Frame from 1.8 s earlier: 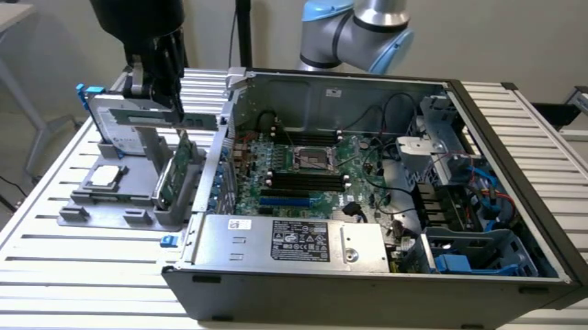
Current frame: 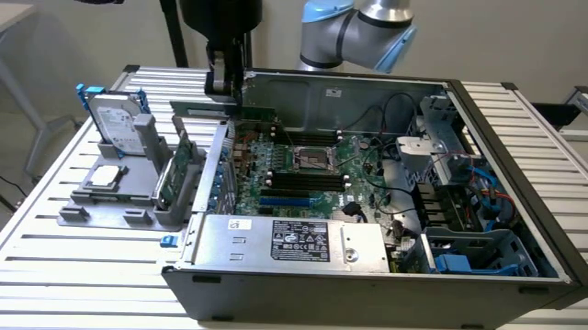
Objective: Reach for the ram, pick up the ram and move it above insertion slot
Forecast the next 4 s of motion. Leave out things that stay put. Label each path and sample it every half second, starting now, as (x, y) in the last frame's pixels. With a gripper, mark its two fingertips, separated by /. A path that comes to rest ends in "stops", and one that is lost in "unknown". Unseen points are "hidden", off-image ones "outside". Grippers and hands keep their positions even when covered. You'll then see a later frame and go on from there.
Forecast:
green RAM stick: (223, 112) (244, 112) (262, 111) (273, 106) (284, 102) (293, 96) (299, 95) (304, 95) (309, 95)
gripper: (242, 112)/(242, 113) (260, 111)/(260, 113) (277, 111)/(277, 112) (293, 109)/(293, 110) (299, 103)/(299, 104) (306, 97)/(307, 99) (317, 95)/(317, 96) (325, 95)/(325, 96) (325, 96)/(326, 97)

